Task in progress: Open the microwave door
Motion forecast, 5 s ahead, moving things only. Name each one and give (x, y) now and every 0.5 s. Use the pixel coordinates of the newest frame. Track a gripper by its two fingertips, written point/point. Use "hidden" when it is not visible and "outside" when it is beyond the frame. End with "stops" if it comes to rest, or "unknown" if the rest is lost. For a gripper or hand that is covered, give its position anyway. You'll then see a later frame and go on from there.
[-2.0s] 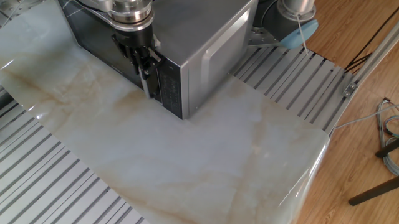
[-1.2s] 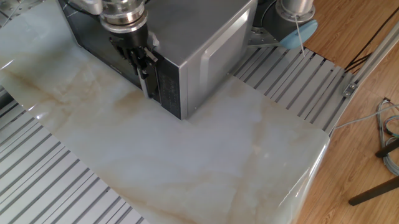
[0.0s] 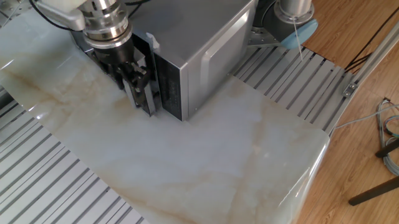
gripper: (145, 93)/(117, 79) (140, 93)/(114, 82) (133, 82)/(123, 78) (131, 72)/(131, 71) (129, 66)/(128, 66) (130, 61)/(130, 61) (132, 53)/(132, 53) (137, 53)/(137, 53) (138, 52)/(138, 52) (137, 45)/(137, 45) (137, 43)/(136, 43)

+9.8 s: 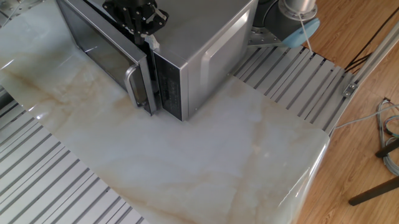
microwave door with silver handle: (106, 52) (106, 52) (104, 53) (103, 54) (103, 54) (100, 55) (98, 56) (94, 58) (91, 59) (89, 60) (88, 60)
gripper: (141, 40)/(141, 40) (140, 38)/(139, 38) (138, 41)/(138, 41) (136, 49)/(135, 49) (143, 56)/(142, 55) (131, 52)/(130, 52) (126, 56)/(125, 56) (117, 62)/(116, 62) (117, 64)/(116, 64) (115, 67)/(115, 67) (114, 73)/(113, 73)

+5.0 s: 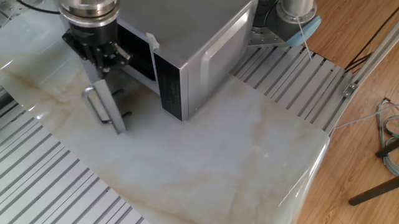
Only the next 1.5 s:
microwave door with silver handle: (88, 60) (93, 58) (99, 56) (101, 55)
gripper: (112, 75)/(112, 75) (123, 65)/(122, 64) (127, 68)/(126, 68) (123, 79)/(122, 79)

